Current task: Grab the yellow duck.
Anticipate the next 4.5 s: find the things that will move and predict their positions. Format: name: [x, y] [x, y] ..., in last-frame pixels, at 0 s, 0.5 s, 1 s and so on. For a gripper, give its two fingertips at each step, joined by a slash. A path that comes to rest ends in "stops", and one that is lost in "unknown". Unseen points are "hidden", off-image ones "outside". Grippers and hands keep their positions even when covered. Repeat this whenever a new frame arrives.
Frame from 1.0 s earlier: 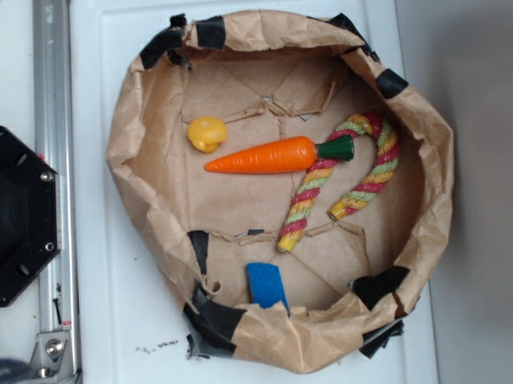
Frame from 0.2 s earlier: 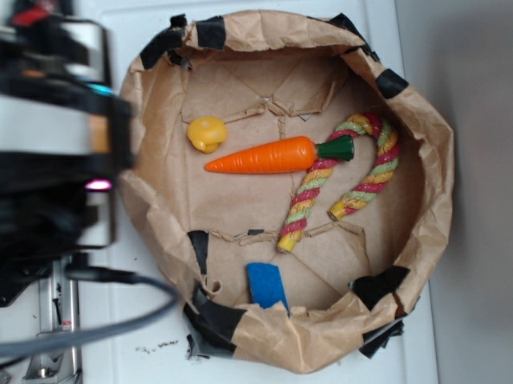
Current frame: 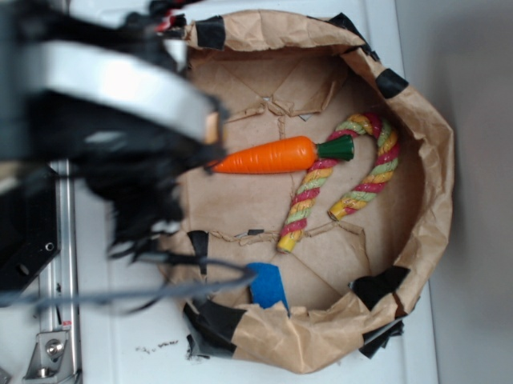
orange toy carrot: [281, 155] [281, 155] [281, 155] [281, 155] [281, 155] [281, 155] [281, 155] [282, 155] [291, 153] [289, 153]
robot's right gripper: [179, 85]/[173, 186] [201, 82]/[196, 177] [214, 86]/[201, 173] [245, 120]/[221, 182] [223, 104]/[198, 167] [236, 76]/[213, 147] [233, 84]/[213, 149] [233, 106]/[213, 166] [245, 141]/[230, 185] [218, 164]/[202, 202]

